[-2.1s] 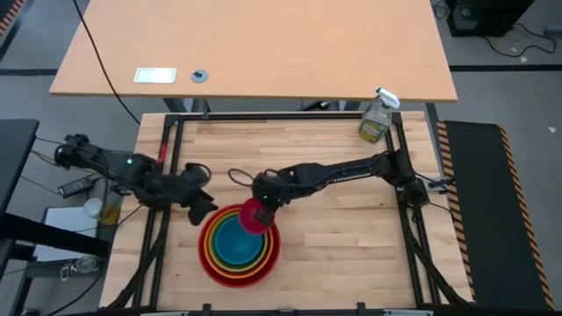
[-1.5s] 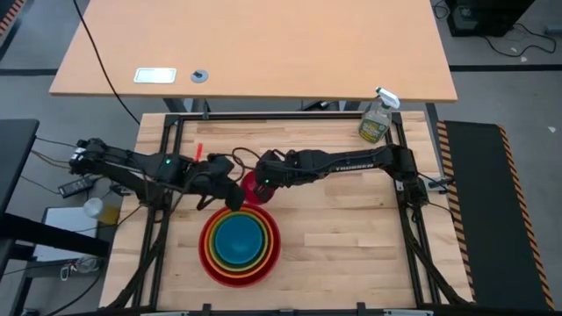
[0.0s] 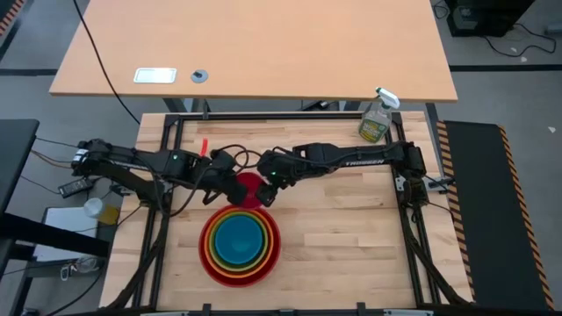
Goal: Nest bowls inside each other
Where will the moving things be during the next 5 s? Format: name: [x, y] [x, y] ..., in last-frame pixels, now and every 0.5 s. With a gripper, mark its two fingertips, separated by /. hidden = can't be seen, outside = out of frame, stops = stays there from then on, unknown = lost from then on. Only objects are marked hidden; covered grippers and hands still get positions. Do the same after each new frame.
small pink bowl: [249, 190] [249, 195] [242, 201] [233, 232] [239, 246] [245, 243] stops
robot's left gripper: [236, 182]/[236, 182] [238, 188]/[239, 188] [240, 186]/[240, 187] [221, 227]/[221, 228] [241, 230]/[241, 231] [241, 229]/[242, 231] [239, 223]/[245, 233] [235, 197]/[240, 207] [228, 169]/[231, 175] [216, 168]/[218, 171] [210, 168]/[211, 169]
robot's right gripper: [259, 190]/[268, 179] [271, 181]/[280, 168] [264, 175]/[274, 164] [286, 179]/[292, 164] [304, 170]/[309, 155] [311, 165]/[318, 151] [307, 164]/[314, 150] [310, 156]/[318, 145] [336, 154]/[341, 148] [351, 156]/[354, 154] [357, 160]/[358, 159]

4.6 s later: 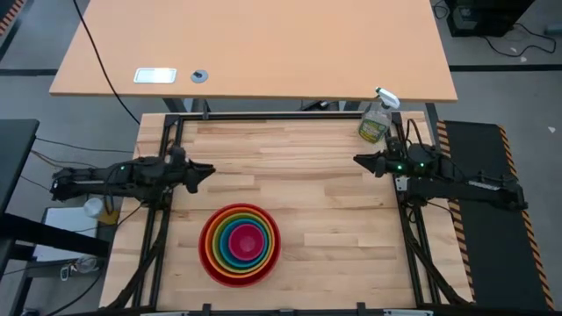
robot's right gripper: [353, 158]/[355, 156] [357, 161]/[358, 160] [353, 173]/[354, 173] [353, 165]/[355, 164] [351, 170]/[354, 163] stops

